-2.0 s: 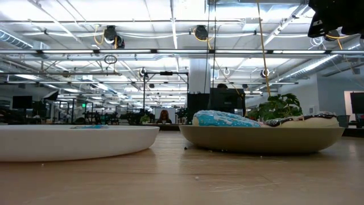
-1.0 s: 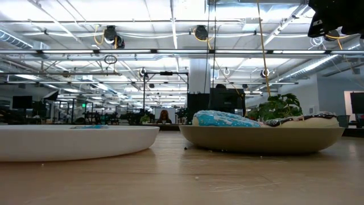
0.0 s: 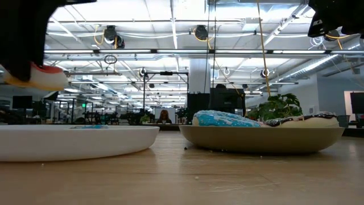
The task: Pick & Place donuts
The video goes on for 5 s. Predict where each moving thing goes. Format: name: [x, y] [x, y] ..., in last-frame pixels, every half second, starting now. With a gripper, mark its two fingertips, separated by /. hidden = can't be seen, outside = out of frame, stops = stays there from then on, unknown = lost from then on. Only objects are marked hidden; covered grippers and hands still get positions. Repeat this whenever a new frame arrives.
red-frosted donut: [35, 76] [34, 81] [32, 86] [30, 91] [25, 129] [25, 132] stops
robot's left gripper: [29, 82]/[24, 84] outside [17, 30]/[13, 28] [32, 91]/[29, 91] [27, 135]/[22, 137] [26, 143]/outside [43, 101]/[7, 101] outside outside outside outside

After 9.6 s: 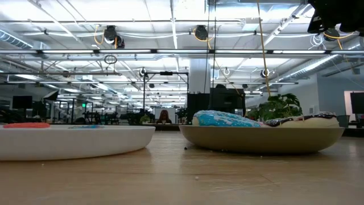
white-frosted donut: hidden hidden hidden [129, 115] [128, 126] [130, 118] [128, 120] [124, 127] [121, 133] stops
robot's left gripper: outside outside [123, 84]/[122, 84] [133, 124]/[133, 124] [132, 137]/[130, 139] [135, 124]/[127, 129] [135, 116]/[129, 120] [142, 24]/[142, 24] outside outside [82, 9]/[82, 9]
robot's right gripper: outside outside outside outside outside outside outside outside outside outside [301, 7]/[301, 7]

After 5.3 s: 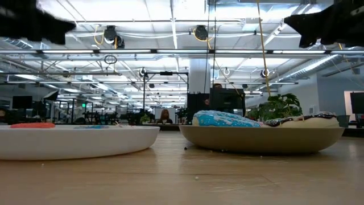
robot's left gripper: [76, 20]/[76, 20] [84, 52]/[84, 52] [91, 63]/[91, 63] [93, 63]/[93, 63] [93, 63]/[93, 63] [98, 67]/[98, 67] [99, 64]/[98, 64] stops
robot's right gripper: [288, 25]/[288, 25] [280, 43]/[280, 43] [274, 56]/[274, 56] [277, 44]/[277, 44] [285, 43]/[285, 43] stops

